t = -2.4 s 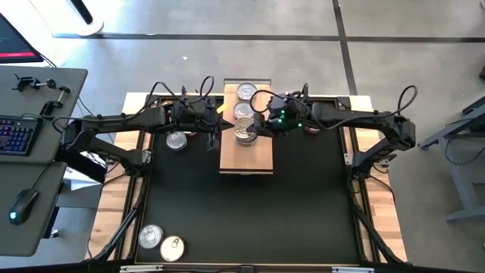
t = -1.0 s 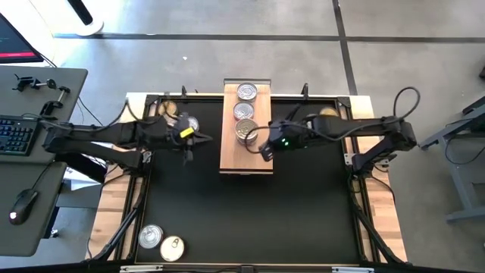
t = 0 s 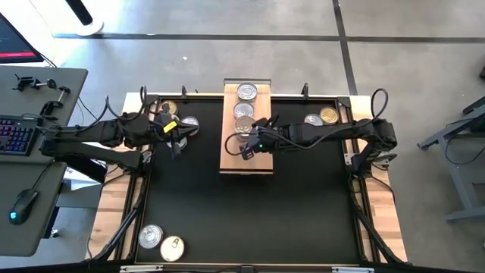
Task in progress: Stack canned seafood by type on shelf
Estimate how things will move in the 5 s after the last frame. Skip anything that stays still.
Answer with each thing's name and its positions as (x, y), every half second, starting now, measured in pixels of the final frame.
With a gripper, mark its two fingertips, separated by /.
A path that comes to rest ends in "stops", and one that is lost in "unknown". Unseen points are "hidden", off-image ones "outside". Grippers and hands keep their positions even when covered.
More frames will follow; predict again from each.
gold-lid can with blue label: (173, 248) (173, 248) (173, 248) (173, 248) (183, 242) (194, 236) (215, 233) (237, 230) (249, 228) stops
left gripper: (199, 126)/(199, 128) (195, 141)/(195, 143) (189, 175)/(186, 179) (179, 240)/(168, 247) (190, 235)/(179, 247) (202, 231)/(190, 247) (215, 230)/(204, 247) (228, 230)/(218, 246) (237, 229)/(228, 245) (239, 229)/(230, 245) (242, 228)/(233, 244)
right gripper: (242, 143)/(241, 148) (253, 140)/(252, 145) (265, 147)/(266, 151) (281, 167)/(282, 171) (284, 185)/(285, 189) (286, 204)/(287, 207) (287, 206)/(288, 213) (288, 208)/(288, 220) (285, 210)/(286, 225) (277, 210)/(280, 227) (270, 211)/(273, 229)

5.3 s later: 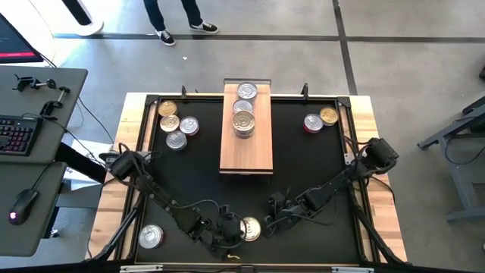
gold-lid can with blue label: (249, 228) (249, 230) (252, 216) (261, 187) (257, 189) (253, 190) (254, 190) (255, 190) (254, 191) (253, 193) (252, 194)
left gripper: (243, 227)/(234, 244) (244, 228)/(236, 245) (246, 226)/(239, 243) (245, 223)/(240, 239) (232, 232)/(224, 247) (241, 226)/(234, 242) (241, 218)/(235, 234) (241, 209)/(236, 225) (244, 204)/(240, 219) (247, 199)/(244, 214) (249, 194)/(247, 210)
right gripper: (265, 212)/(269, 230) (260, 212)/(265, 230) (256, 212)/(261, 229) (258, 208)/(263, 226) (277, 205)/(281, 221) (284, 205)/(285, 216) (275, 196)/(276, 209) (265, 186)/(267, 202) (264, 187)/(267, 205) (265, 191)/(268, 210) (265, 192)/(268, 212)

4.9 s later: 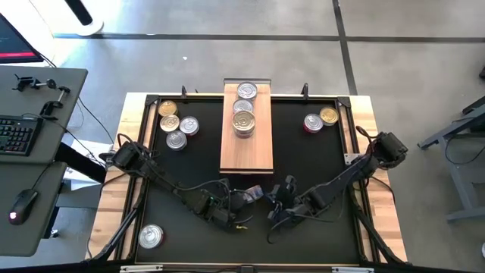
gold-lid can with blue label: (252, 194) (252, 195) (253, 194) (254, 198) (257, 204) (259, 209) (258, 208) (252, 204) (249, 202) (251, 203) (237, 223)
left gripper: (249, 195)/(248, 210) (246, 193)/(246, 209) (247, 196)/(248, 211) (249, 195)/(249, 212) (244, 202)/(242, 218) (238, 210)/(235, 225) (218, 224)/(211, 239) (210, 224)/(201, 240) (202, 210)/(196, 226) (200, 212)/(194, 228) (193, 211)/(190, 217)
right gripper: (266, 194)/(270, 214) (260, 184)/(262, 203) (254, 182)/(260, 203) (255, 187)/(259, 209) (262, 192)/(267, 214) (268, 199)/(275, 219) (266, 209)/(265, 228) (259, 196)/(251, 215) (255, 193)/(246, 213) (256, 194)/(247, 214) (242, 213)/(236, 234)

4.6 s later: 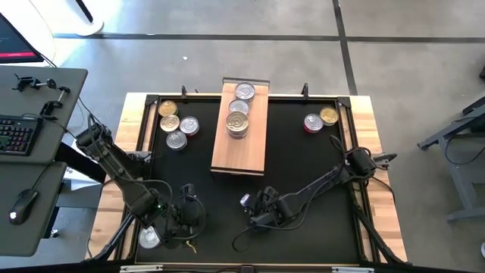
gold-lid can with blue label: (251, 203) (234, 228) (227, 146) (231, 147) (236, 147) (239, 142) (236, 119) stops
left gripper: (200, 212)/(194, 228) (191, 210)/(189, 214) (184, 190)/(183, 193) (182, 168)/(182, 171) (180, 147)/(181, 150) (178, 130)/(179, 133) (177, 131)/(177, 133) stops
right gripper: (256, 194)/(247, 214) (239, 218)/(233, 239) (230, 136)/(227, 157) (236, 139)/(229, 157) (242, 143)/(232, 157) (246, 139)/(234, 152) (242, 113)/(233, 131) stops

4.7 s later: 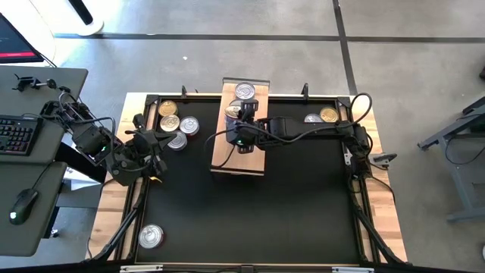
left gripper: (177, 134)/(178, 136) (177, 134)/(178, 136) (177, 135)/(177, 138) (177, 136)/(177, 139) (175, 152)/(175, 155) (179, 150)/(176, 162) (186, 138)/(179, 158) (188, 133)/(178, 152) (187, 133)/(172, 150) (186, 143)/(167, 156) (188, 155)/(169, 169)
right gripper: (242, 109)/(232, 127) (242, 109)/(232, 127) (243, 107)/(231, 130) (245, 105)/(231, 132) (258, 98)/(227, 151) (262, 112)/(237, 160) (286, 129)/(263, 164) (316, 136)/(287, 170) (317, 138)/(286, 176) (319, 140)/(283, 179) (319, 141)/(282, 180)

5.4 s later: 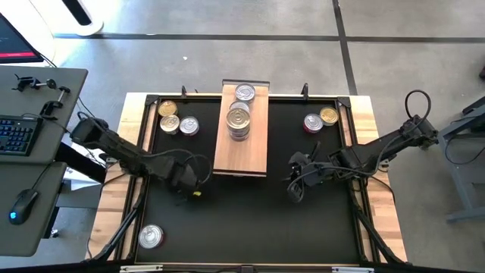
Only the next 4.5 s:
silver pull-tab can: hidden (184, 196) (200, 220) (222, 217) (230, 214) stops
left gripper: (190, 166)/(171, 180) (194, 190)/(175, 204) (209, 212)/(191, 228) (229, 208)/(216, 227) (235, 205)/(224, 224) (236, 203)/(225, 224) (236, 198)/(226, 224) (234, 198)/(223, 227) (230, 197)/(219, 229) (219, 199)/(212, 216)
right gripper: (319, 141)/(282, 180) (319, 141)/(281, 179) (317, 142)/(280, 181) (319, 146)/(273, 186) (316, 148)/(268, 185) (315, 148)/(267, 185) (314, 147)/(267, 185) (313, 148)/(267, 185) (310, 150)/(266, 188) (310, 162)/(270, 199)

